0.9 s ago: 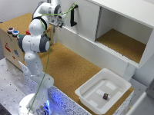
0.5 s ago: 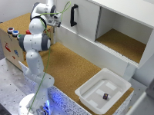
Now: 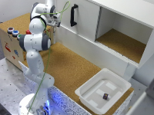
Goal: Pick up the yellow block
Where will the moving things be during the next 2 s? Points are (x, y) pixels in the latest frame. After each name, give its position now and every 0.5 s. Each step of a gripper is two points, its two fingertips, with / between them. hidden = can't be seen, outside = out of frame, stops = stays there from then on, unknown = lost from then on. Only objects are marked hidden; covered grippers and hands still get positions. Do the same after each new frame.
gripper: (55, 28)/(47, 26) (55, 28)/(47, 26) (53, 25)/(45, 24) (46, 19)/(38, 21) (40, 20)/(34, 24)

